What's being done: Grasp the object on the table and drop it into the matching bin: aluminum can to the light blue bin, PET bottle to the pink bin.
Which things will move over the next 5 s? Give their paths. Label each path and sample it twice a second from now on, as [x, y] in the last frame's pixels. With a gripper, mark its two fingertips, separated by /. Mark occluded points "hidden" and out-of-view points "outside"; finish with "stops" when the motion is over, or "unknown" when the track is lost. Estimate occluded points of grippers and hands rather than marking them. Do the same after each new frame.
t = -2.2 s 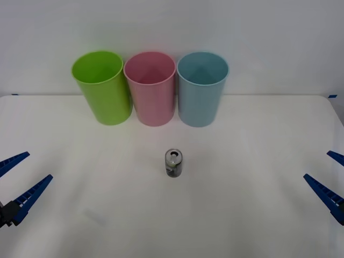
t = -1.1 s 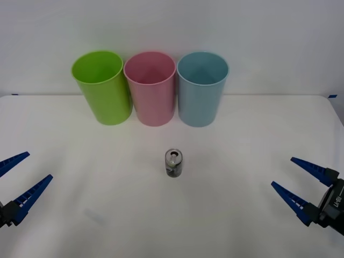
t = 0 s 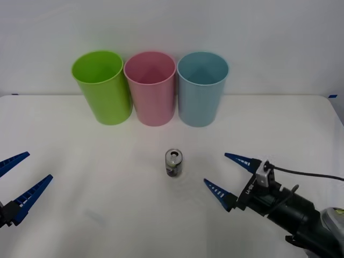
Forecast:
aluminum soda can: [174, 163] [174, 163] [174, 163] [174, 163] [174, 163] [172, 163] [170, 163] [181, 163] [203, 161] [231, 149] [258, 124]
robot's right gripper: [208, 179]/[228, 155] [188, 177]/[206, 154] [171, 173]/[190, 151] [158, 171]/[178, 149] [152, 171]/[172, 149] [154, 169]/[170, 152] [162, 161]/[164, 159] [171, 160]/[173, 158] [192, 157]/[194, 155] [219, 145]/[221, 144] [247, 117]/[249, 115]

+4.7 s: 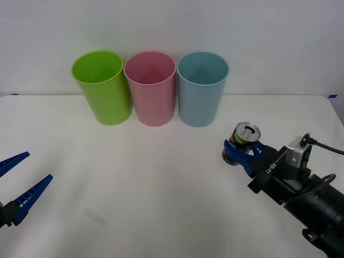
aluminum soda can: [241, 144] [265, 113] [259, 83] [243, 59] [218, 46] [204, 39] [202, 42] hidden hidden hidden hidden
robot's right gripper: [229, 137]/[231, 135] [253, 106]/[255, 105] [254, 75]/[257, 73] [233, 52]/[235, 51] [206, 40]/[209, 39] [194, 33]/[197, 32] [195, 33]/[197, 32] [185, 36]/[209, 29] [190, 41]/[217, 31] [207, 58]/[235, 44] [230, 95]/[258, 77]

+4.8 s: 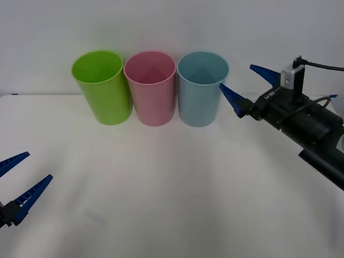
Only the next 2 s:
robot's right gripper: [220, 79]/[247, 62] [245, 122]/[271, 101] [262, 167]/[286, 141] [275, 193]/[301, 165] [281, 199]/[307, 171]

